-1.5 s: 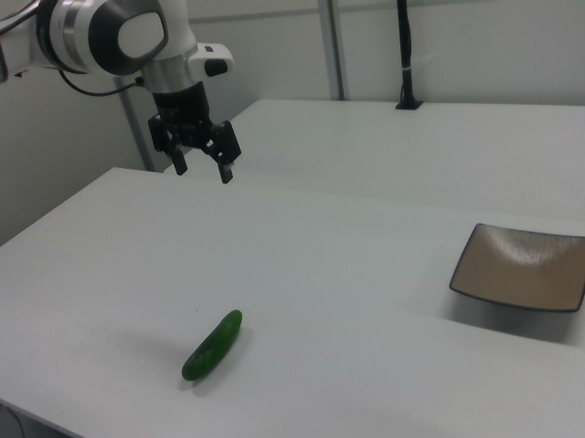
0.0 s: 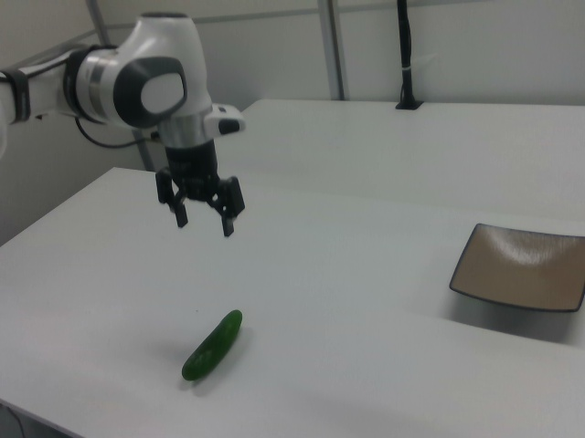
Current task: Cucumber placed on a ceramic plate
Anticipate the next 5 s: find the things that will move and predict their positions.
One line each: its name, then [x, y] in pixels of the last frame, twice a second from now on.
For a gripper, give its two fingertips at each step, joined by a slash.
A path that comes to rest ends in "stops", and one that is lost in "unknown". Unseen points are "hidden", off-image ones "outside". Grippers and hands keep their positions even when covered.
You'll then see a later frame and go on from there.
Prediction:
green cucumber: [214, 347] [214, 347] [214, 347] [214, 346] [213, 344] [222, 288] [245, 245] [300, 233] [383, 237] [466, 240] [520, 249]
gripper: [229, 233]/[186, 225] [215, 297]/[174, 288] [222, 338]/[182, 331] [227, 348]/[190, 343] [222, 351]/[204, 349] [235, 300]/[217, 297] [247, 239]/[226, 237] [322, 231]/[300, 231] [441, 222]/[420, 224] [513, 235]/[492, 237] [533, 251]/[508, 253]

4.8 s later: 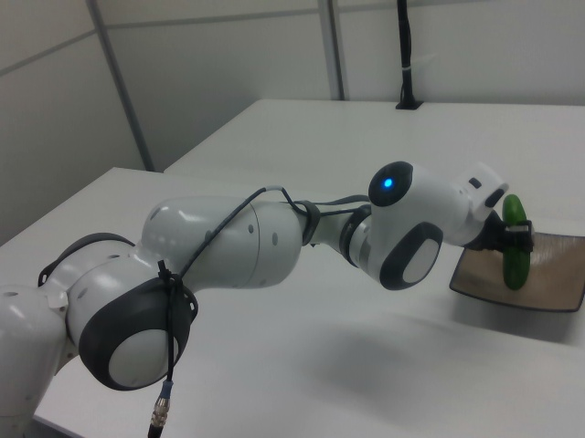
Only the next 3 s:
green cucumber: [516, 242] [527, 261] [527, 263] [525, 262] [524, 262] [522, 262] [519, 262]
gripper: [531, 247]/[510, 249] [540, 248]/[498, 252] [541, 209]/[493, 216] [471, 190]/[419, 196] [339, 178]/[293, 172] [239, 172]/[198, 164] [211, 177]/[170, 168]

